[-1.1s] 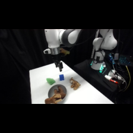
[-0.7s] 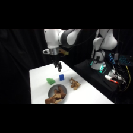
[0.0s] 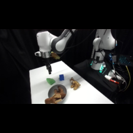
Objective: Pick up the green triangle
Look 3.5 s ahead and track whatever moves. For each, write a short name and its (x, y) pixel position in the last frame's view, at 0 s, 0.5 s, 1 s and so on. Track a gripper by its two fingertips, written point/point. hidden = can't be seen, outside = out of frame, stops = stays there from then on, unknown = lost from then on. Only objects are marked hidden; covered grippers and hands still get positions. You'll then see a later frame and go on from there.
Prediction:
green triangle: (51, 81) (51, 81) (51, 81) (51, 82) (50, 82) (49, 81) (47, 76) (45, 72)
gripper: (48, 69)/(50, 74) (47, 73)/(48, 78) (48, 76)/(50, 81) (49, 78)/(51, 83) (50, 81)/(50, 83) (49, 80)/(50, 81) (47, 76)/(47, 77) (45, 72)/(45, 73)

